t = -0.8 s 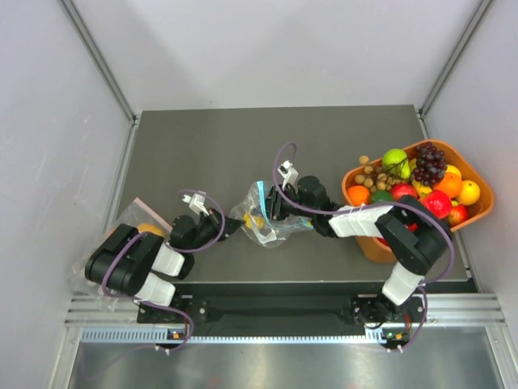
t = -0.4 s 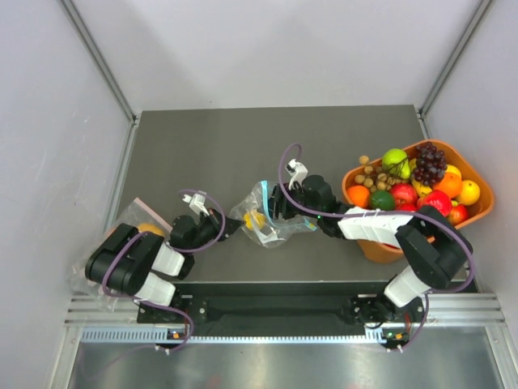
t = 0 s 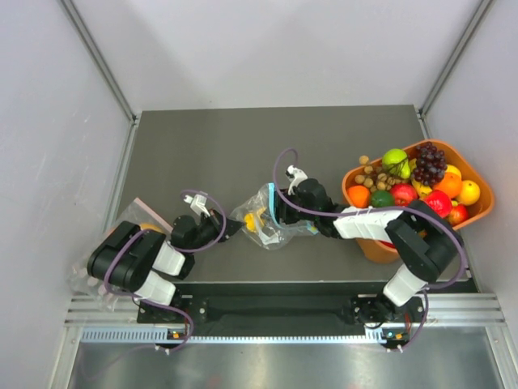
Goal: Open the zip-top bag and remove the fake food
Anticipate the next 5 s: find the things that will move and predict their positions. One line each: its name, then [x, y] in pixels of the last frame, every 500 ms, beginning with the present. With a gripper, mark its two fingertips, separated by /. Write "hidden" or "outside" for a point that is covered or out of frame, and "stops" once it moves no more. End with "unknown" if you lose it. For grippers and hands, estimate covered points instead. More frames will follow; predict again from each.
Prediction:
yellow fake pear: [254, 220] [254, 220] [255, 218] [270, 217] [305, 200] [393, 153] [412, 164] [406, 183] [403, 187] stops
robot's left gripper: [244, 222]/[244, 222] [246, 227]/[246, 227] [245, 225]/[245, 225] [239, 219]/[239, 219] [238, 221]/[238, 221] [237, 221]/[237, 221] [238, 223]/[238, 223] [240, 224]/[240, 224] [240, 218]/[240, 218] [225, 209]/[244, 206] [180, 178]/[207, 171]
robot's right gripper: [262, 215]/[274, 214] [256, 215]/[262, 214] [259, 212]/[259, 212] [275, 211]/[276, 211] [312, 195]/[313, 195] [405, 150]/[406, 150] [421, 163]/[422, 163] [413, 182]/[416, 183] [403, 178]/[431, 187] [406, 166]/[442, 172] [376, 160]/[407, 158]

